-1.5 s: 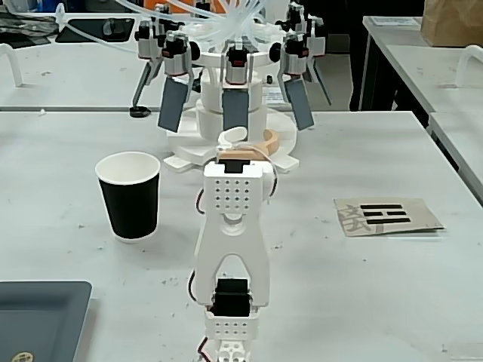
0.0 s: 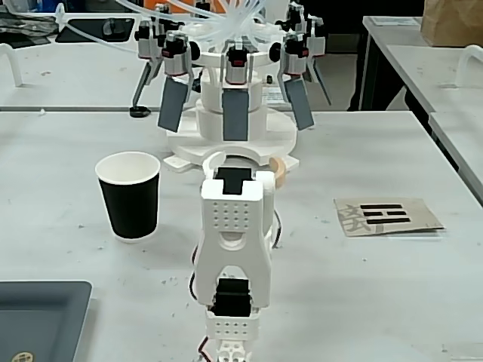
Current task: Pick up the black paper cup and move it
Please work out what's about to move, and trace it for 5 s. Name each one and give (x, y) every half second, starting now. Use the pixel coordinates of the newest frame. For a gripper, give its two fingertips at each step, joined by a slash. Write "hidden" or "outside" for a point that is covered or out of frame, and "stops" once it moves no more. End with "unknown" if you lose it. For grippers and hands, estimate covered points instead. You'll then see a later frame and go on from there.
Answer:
black paper cup: (130, 195) (130, 195) (130, 195) (130, 195) (130, 195) (130, 195) (130, 195) (130, 195) (130, 195) (134, 192) (140, 190)
white and tan robot gripper: (222, 155)/(273, 160) (197, 166)/(272, 173) (146, 167)/(248, 164) (108, 192)/(205, 176) (93, 195)/(188, 172) (78, 196)/(172, 170) (71, 194)/(165, 168) (70, 190)/(160, 167) (90, 181)/(159, 167) (109, 173)/(158, 167) (118, 170)/(158, 167)

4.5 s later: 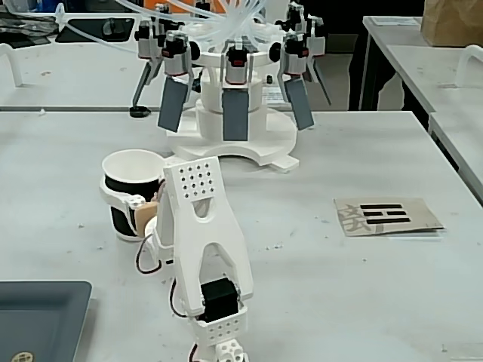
black paper cup: (134, 192) (140, 190) (151, 170) (170, 164) (189, 169) (212, 174) (227, 172) (237, 164) (242, 158) (242, 153) (242, 148)
white and tan robot gripper: (109, 173)/(158, 167) (118, 170)/(158, 167) (127, 152)/(171, 149) (145, 147)/(193, 146) (164, 151)/(213, 151) (187, 157)/(237, 158) (203, 155)/(252, 156) (213, 147)/(261, 149) (220, 141)/(267, 143) (220, 135)/(267, 138) (221, 130)/(267, 133)

